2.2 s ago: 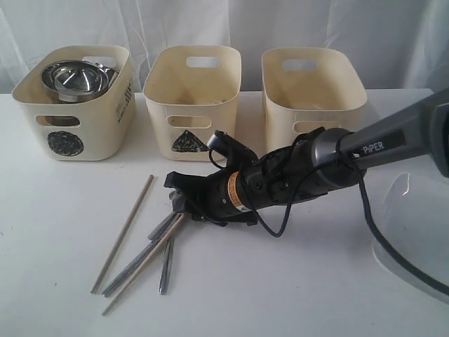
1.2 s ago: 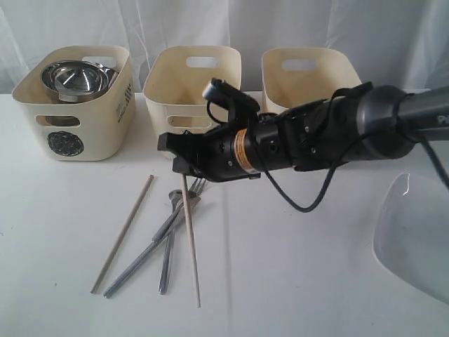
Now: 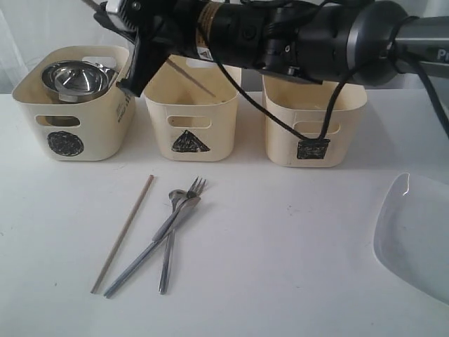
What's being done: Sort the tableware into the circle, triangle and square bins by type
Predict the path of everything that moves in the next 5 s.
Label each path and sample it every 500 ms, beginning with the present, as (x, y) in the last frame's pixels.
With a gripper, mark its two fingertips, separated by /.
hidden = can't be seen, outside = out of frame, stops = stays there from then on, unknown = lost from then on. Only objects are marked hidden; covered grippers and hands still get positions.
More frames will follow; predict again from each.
wooden chopstick: (151, 49) (147, 69) (160, 65) (194, 61) (223, 69) (213, 82) (204, 94) (199, 121) stops
cream bin with triangle label: (193, 103) (193, 103) (193, 104) (192, 106) (194, 106) (198, 106) (201, 107) stops
robot's right gripper: (94, 15)/(97, 9) (104, 53)/(106, 47) (122, 25)/(126, 21) (181, 15)/(186, 12) (207, 20)/(212, 18) (217, 34)/(221, 33) (207, 42)/(222, 39) (205, 31)/(229, 26) (253, 75)/(273, 64) (217, 199)/(240, 199) (137, 208)/(176, 212)

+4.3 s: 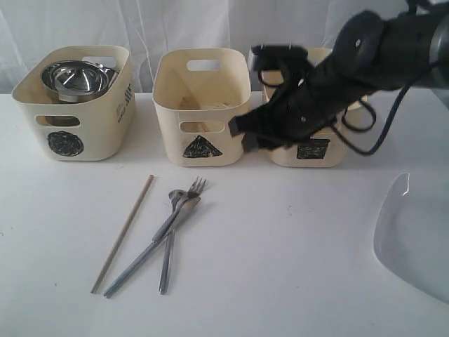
wooden chopstick: (123, 234) (121, 233) (119, 233) (117, 232) (115, 232) stops
metal spoon: (170, 239) (168, 238) (165, 237) (164, 236) (169, 236) (174, 235) (176, 188) (178, 129) (180, 70) hidden hidden
metal fork: (178, 209) (182, 210) (185, 211) (188, 212) (188, 212) (188, 212) (197, 211) (207, 210) (218, 209) stops
metal table knife: (153, 246) (153, 246) (152, 246) (152, 246) (153, 245) (153, 244) (138, 264) (120, 289) (101, 314) stops
robot's right gripper: (240, 145)/(262, 142) (163, 215)/(201, 216) (132, 211)/(171, 216) (128, 200)/(166, 195) (139, 202)/(170, 197) (156, 202)/(157, 202) (152, 174)/(153, 173) (137, 92)/(139, 92) (151, 14)/(153, 13) (151, 30)/(152, 29) (180, 38)/(190, 32)

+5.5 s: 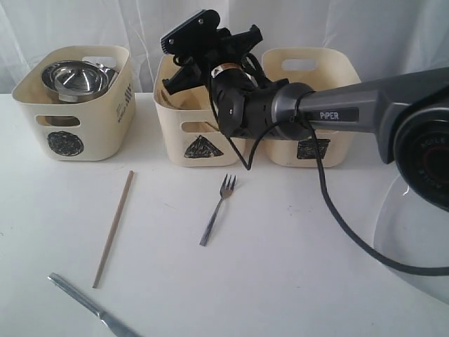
metal fork: (218, 209) (218, 209) (218, 209) (218, 209) (218, 209) (216, 208) (207, 207) (205, 205) (200, 200) stops
robot's right gripper: (184, 48)/(207, 34) (182, 44)/(205, 30) (174, 34)/(174, 34) (213, 200)/(213, 200) (207, 208)/(207, 208) (190, 193)/(216, 188) (186, 208)/(213, 207) (197, 215)/(208, 215) (207, 243)/(207, 243) (176, 200)/(199, 182) (194, 220)/(192, 183)

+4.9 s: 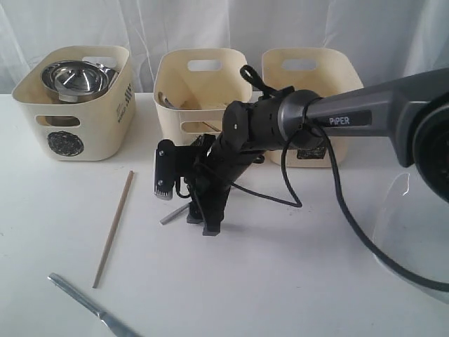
metal fork: (199, 199) (199, 199) (199, 199) (213, 216) (219, 220) (220, 221) (235, 229) (225, 184) (196, 110) (191, 71) (199, 107)
robot's right gripper: (191, 221)/(192, 185) (186, 216)/(190, 182) (153, 171)/(186, 168) (165, 218)/(199, 213) (193, 211)/(232, 209) (204, 228)/(237, 225) (232, 230)/(236, 230) (230, 200)/(235, 199) (171, 65)/(176, 65) (187, 68)/(191, 67) (190, 75)/(209, 71)

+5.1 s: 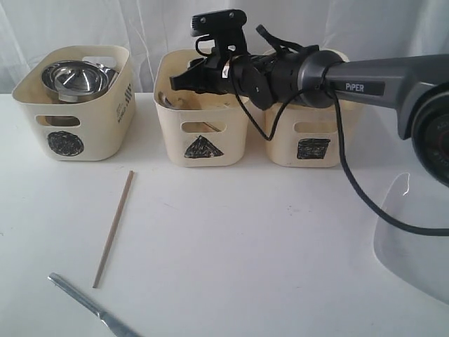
wooden chopstick: (114, 229) (114, 229) (114, 229) (114, 229) (114, 229) (120, 229) (141, 227) (140, 227) (145, 227) (156, 209) (151, 114)
robot's right gripper: (189, 75)/(210, 71) (211, 82)/(234, 76) (155, 198)/(184, 199) (73, 231)/(113, 226) (73, 217)/(103, 203) (73, 244)/(101, 228) (81, 236)/(110, 218) (122, 220)/(153, 208) (127, 232)/(151, 223) (158, 234)/(161, 232) (163, 129)/(166, 126)

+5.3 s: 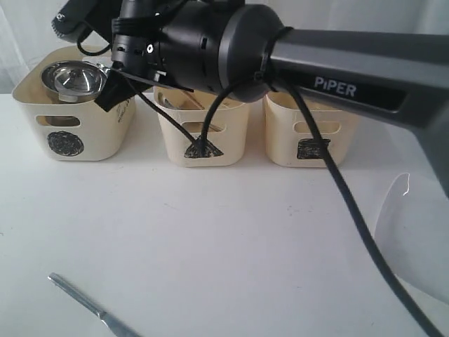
wooden chopstick: (149, 58) (172, 51) (184, 55) hidden (206, 107) (206, 107) (206, 107) (206, 107) (206, 107) hidden (206, 107)
metal table knife: (101, 314) (101, 314) (101, 314) (101, 314) (101, 314) (101, 314) (108, 295) (125, 247) (142, 199) hidden hidden
robot's right gripper: (143, 60)/(146, 57) (176, 59)/(179, 57) (191, 60)/(196, 57) (214, 69)/(232, 58) (123, 171)/(145, 161) (69, 332)/(101, 293) (88, 323)/(98, 312) (133, 272)/(138, 265) (132, 210)/(136, 204) (104, 68)/(110, 63) (157, 12)/(164, 8)

